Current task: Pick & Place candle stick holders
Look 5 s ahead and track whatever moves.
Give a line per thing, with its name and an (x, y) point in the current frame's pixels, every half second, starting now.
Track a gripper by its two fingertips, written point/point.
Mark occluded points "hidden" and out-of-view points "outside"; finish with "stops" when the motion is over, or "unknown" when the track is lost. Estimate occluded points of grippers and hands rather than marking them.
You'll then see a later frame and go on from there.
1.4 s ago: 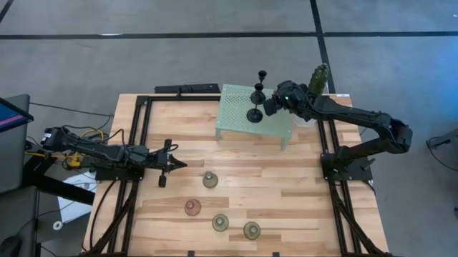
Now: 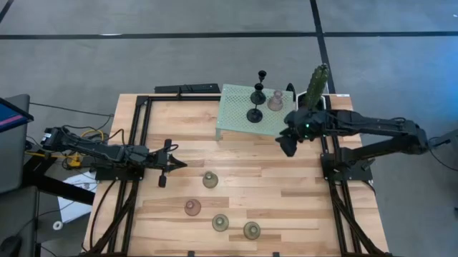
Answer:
robot's left gripper: (187, 165)/(187, 165) (187, 165)/(187, 165) (187, 165)/(187, 165) (187, 165)/(187, 165) (187, 165)/(187, 165) (186, 172)/(186, 172) (191, 169)/(191, 173) (197, 171)/(194, 181) (207, 171)/(205, 180) (214, 174)/(212, 184) (214, 173)/(214, 180)
robot's right gripper: (275, 140)/(279, 134) (274, 154)/(275, 153) (275, 158)/(275, 158) (270, 169)/(270, 169) (262, 179)/(262, 179) (253, 180)/(253, 180) (251, 178)/(251, 178) stops

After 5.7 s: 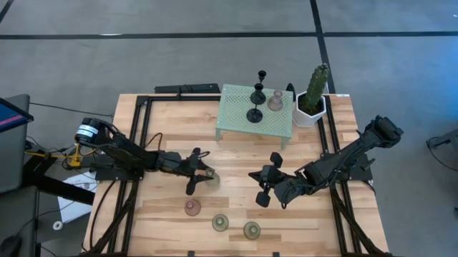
green glass candle holder: (212, 177) (209, 158) (220, 126) (232, 105) (233, 96) stops
robot's left gripper: (215, 172)/(214, 178) (210, 149)/(209, 156) (220, 117)/(222, 124) (234, 96)/(236, 101) (235, 88)/(237, 93) (235, 86)/(239, 93) (235, 83)/(239, 92) (230, 80)/(233, 90) (203, 120)/(203, 122) (182, 150)/(182, 150) (178, 169)/(178, 169)
robot's right gripper: (249, 175)/(249, 175) (249, 175)/(249, 175) (249, 175)/(249, 175) (249, 175)/(249, 175) (250, 176)/(250, 176) (250, 176)/(250, 176) (250, 176)/(250, 176) (250, 176)/(250, 176) (252, 181)/(252, 181) (255, 188)/(255, 188) (256, 187)/(256, 187)

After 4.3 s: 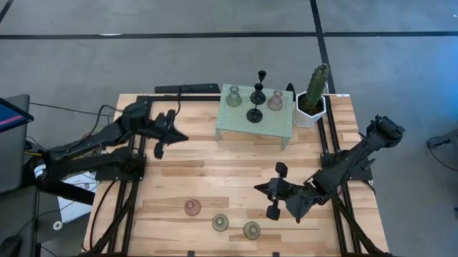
pink glass candle holder: (192, 207) (192, 207) (192, 207) (192, 207) (192, 207) (192, 207) (193, 207) (196, 204) (206, 194) (216, 188) (222, 189)
robot's left gripper: (188, 139)/(188, 139) (179, 163)/(179, 163) (180, 175)/(180, 175) (184, 189)/(184, 189) (186, 199)/(186, 199) (181, 205)/(181, 205) (183, 213)/(183, 213) (195, 214)/(195, 214) (204, 200)/(204, 200) (214, 194)/(214, 194) (222, 198)/(222, 198)
robot's right gripper: (255, 187)/(255, 187) (256, 188)/(256, 188) (256, 187)/(256, 187) (255, 187)/(255, 187) (255, 187)/(255, 187) (255, 187)/(255, 187) (255, 187)/(255, 187) (255, 187)/(255, 187) (251, 185)/(251, 185) (239, 192)/(239, 192) (236, 190)/(236, 190)

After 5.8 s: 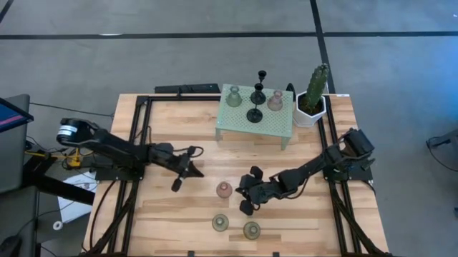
pink glass candle holder: (224, 190) (224, 189) (224, 189) (224, 189) (223, 189) (223, 189) (224, 189) (227, 186) (236, 174) (252, 155) (262, 138)
robot's right gripper: (236, 191)/(236, 191) (231, 196)/(233, 189) (224, 193)/(227, 181) (221, 194)/(224, 183) (218, 191)/(221, 180) (219, 190)/(220, 183) (219, 190)/(221, 183) (221, 188)/(223, 181) (227, 178)/(230, 171) (249, 153)/(253, 147) (266, 126)/(271, 121)

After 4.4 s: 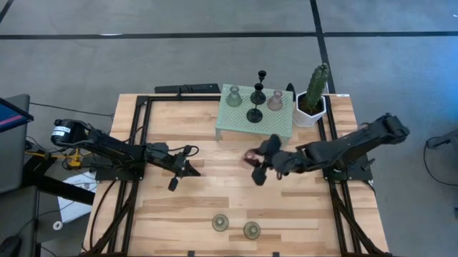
pink glass candle holder: (250, 158) (260, 142) (269, 125) (272, 119) stops
robot's right gripper: (244, 159)/(247, 153) (263, 130)/(269, 125) (270, 114)/(277, 111) (269, 112)/(276, 109) (272, 115)/(282, 110) (274, 140)/(278, 135) (275, 157)/(276, 156) (267, 173)/(268, 173) (261, 183)/(261, 183) (257, 187)/(257, 187) (261, 194)/(261, 194)

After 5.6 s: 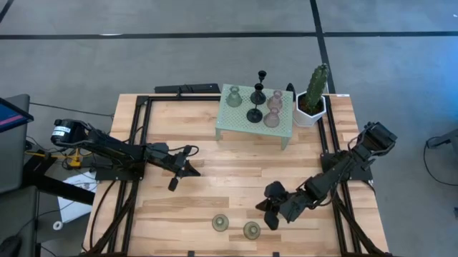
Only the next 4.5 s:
robot's right gripper: (256, 208)/(256, 208) (257, 212)/(257, 212) (257, 218)/(257, 218) (258, 221)/(258, 221) (261, 232)/(261, 232) (259, 230)/(260, 228) (257, 229)/(260, 223) (255, 230)/(258, 226) (253, 234)/(256, 231) (253, 231)/(253, 230)

